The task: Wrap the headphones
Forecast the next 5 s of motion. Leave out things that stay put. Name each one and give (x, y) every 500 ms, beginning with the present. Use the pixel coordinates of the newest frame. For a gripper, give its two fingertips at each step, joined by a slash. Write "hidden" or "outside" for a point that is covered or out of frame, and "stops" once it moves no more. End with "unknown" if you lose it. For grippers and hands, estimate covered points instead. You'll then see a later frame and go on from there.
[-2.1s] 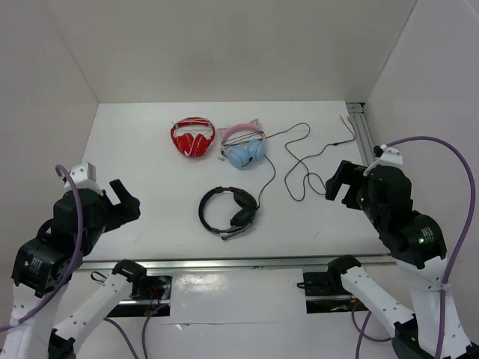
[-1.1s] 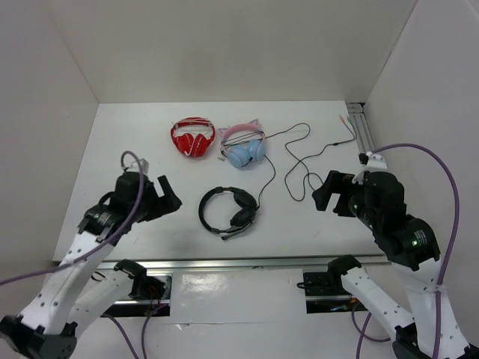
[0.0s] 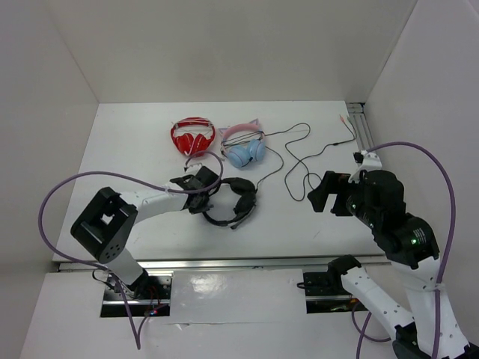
black headset with cable: (228, 202) (209, 190) (182, 164) (180, 165) (176, 164) (173, 157) (173, 141) (169, 151) (171, 163) (176, 164) (172, 166)
robot's left gripper: (203, 210)/(204, 210) (188, 197)/(189, 197) (139, 164)/(140, 163) (141, 164)/(142, 163) (135, 162)/(137, 162) (130, 163)/(131, 162) (147, 161)/(148, 160) (139, 174)/(140, 173) (140, 187)/(141, 186) (147, 179)/(148, 178) (139, 180)/(140, 180)
robot's right gripper: (309, 194)/(336, 195) (286, 197)/(305, 192) (257, 192)/(270, 177) (225, 189)/(238, 174) (231, 175)/(232, 174) (223, 193)/(223, 193) (203, 200)/(203, 200) (178, 224)/(178, 224) (179, 218)/(179, 218) (182, 194)/(182, 194) (181, 209)/(181, 209)

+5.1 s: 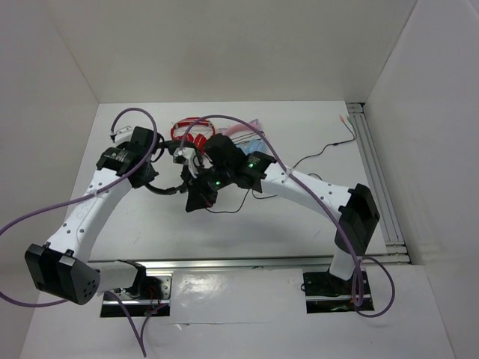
black headset with cable: (171, 167) (172, 173) (168, 165) (160, 151) (160, 166) (171, 176) (196, 183) (221, 190) (224, 197) (222, 205) (215, 198)
robot's left gripper: (142, 180)/(143, 179) (141, 181)/(142, 181) (136, 181)/(137, 181) (134, 173)/(134, 172) (138, 187)/(138, 186) (148, 193)/(148, 192) (175, 188)/(176, 187) (193, 193)/(193, 193) (189, 207)/(189, 207) (194, 201)/(194, 202) (191, 189)/(192, 189)
robot's right gripper: (187, 210)/(187, 210) (203, 221)/(203, 221) (203, 219)/(203, 219) (184, 235)/(184, 235) (157, 230)/(157, 230) (170, 217)/(170, 217) (211, 211)/(211, 211) (231, 194)/(231, 194) (238, 162)/(239, 161) (239, 162)/(239, 162) (211, 190)/(216, 186)

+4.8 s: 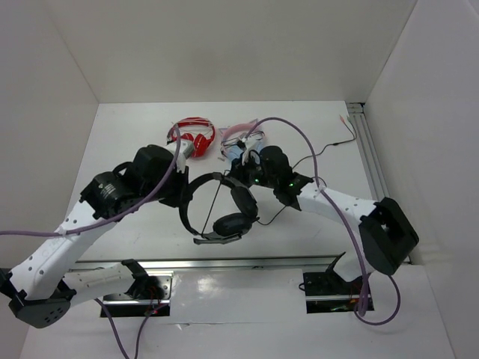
black headset with cable: (220, 209) (206, 175) (176, 134) (169, 138) (193, 182) (213, 214) (226, 212) (207, 178) (181, 136) (174, 151) (194, 193)
robot's left gripper: (191, 196)/(192, 196) (172, 170)/(173, 171) (138, 124)/(139, 124) (134, 151)/(135, 151) (168, 180)/(169, 180) (192, 208)/(193, 208) (194, 192)/(195, 192) (187, 169)/(188, 170) (131, 126)/(132, 126) (143, 162)/(144, 162) (163, 190)/(164, 190)
robot's right gripper: (220, 181)/(223, 179) (204, 200)/(208, 196) (214, 229)/(214, 229) (202, 230)/(202, 230) (211, 188)/(211, 188) (259, 160)/(259, 160) (247, 163)/(247, 163) (200, 198)/(204, 193) (206, 242)/(206, 242) (184, 235)/(184, 235) (224, 187)/(224, 187)

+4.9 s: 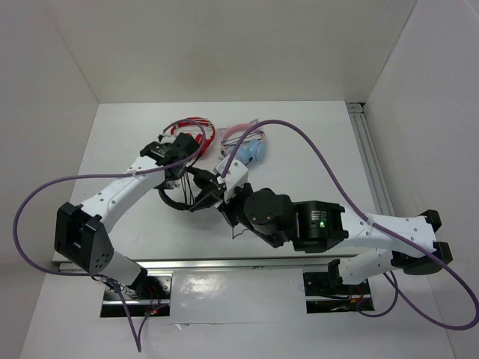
black headset with cable: (190, 188) (207, 211) (221, 195) (224, 173) (191, 119) (176, 144) (197, 192) (214, 202) (220, 196) (210, 182) (203, 174)
robot's left gripper: (159, 186)/(160, 187) (178, 205)/(178, 205) (188, 186)/(189, 187) (191, 161)/(192, 161) (153, 124)/(154, 124) (139, 152)/(140, 151) (167, 199)/(168, 199) (198, 202)/(199, 202) (185, 180)/(186, 180) (168, 169)/(169, 169) (165, 168)/(166, 168)
robot's right gripper: (214, 191)/(214, 191) (260, 157)/(260, 157) (255, 128)/(255, 128) (202, 182)/(203, 180) (207, 226)/(207, 226) (191, 246)/(191, 246) (227, 172)/(227, 172) (247, 154)/(247, 154) (226, 165)/(228, 162) (205, 189)/(207, 187) (201, 193)/(209, 185)

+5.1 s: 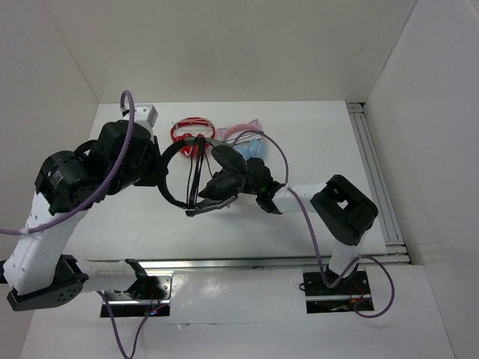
black headset with cable: (203, 175) (201, 176) (200, 177) (196, 174) (193, 174) (192, 174) (190, 175) (189, 175) (187, 171) (178, 167) (186, 182)
robot's left gripper: (165, 169)/(166, 169) (163, 170)/(164, 170) (162, 170)/(163, 170) (159, 169)/(160, 169) (156, 169)/(157, 169) (154, 169)/(155, 169) (151, 172)/(152, 172) (151, 172)/(152, 172) (152, 171)/(154, 171) (136, 157)/(137, 156) (151, 189)/(152, 189)
robot's right gripper: (198, 194)/(206, 185) (192, 209)/(195, 198) (188, 219)/(188, 208) (187, 206)/(200, 190) (188, 218)/(201, 203) (196, 227)/(210, 211) (194, 216)/(210, 201) (193, 189)/(208, 179) (203, 200)/(203, 200) (199, 235)/(199, 235) (197, 231)/(197, 231)

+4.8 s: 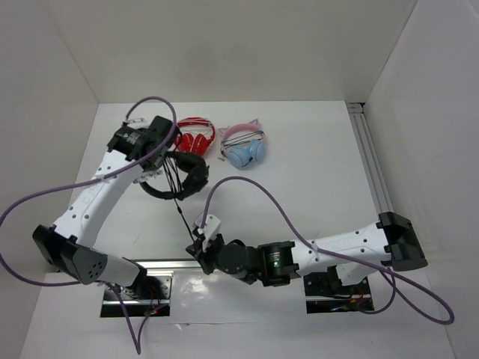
black headset with cable: (175, 175) (208, 197) (233, 215) (232, 221) (220, 197) (216, 201) (224, 202) (257, 205) (303, 210) (309, 210) (309, 210)
robot's left gripper: (139, 178)/(140, 177) (174, 196)/(175, 196) (207, 200)/(208, 201) (203, 201)/(204, 201) (188, 187)/(189, 187) (194, 194)/(195, 195) (184, 194)/(185, 194) (224, 209)/(225, 209) (275, 207)/(279, 207) (261, 216)/(285, 218) (175, 202)/(203, 197)
robot's right gripper: (187, 248)/(187, 248) (238, 187)/(238, 187) (248, 172)/(248, 172) (250, 170)/(261, 160) (258, 167)/(281, 151) (266, 154)/(291, 144) (295, 122)/(326, 124) (299, 144)/(329, 144) (315, 146)/(345, 145) (313, 154)/(342, 152) (328, 165)/(356, 161)

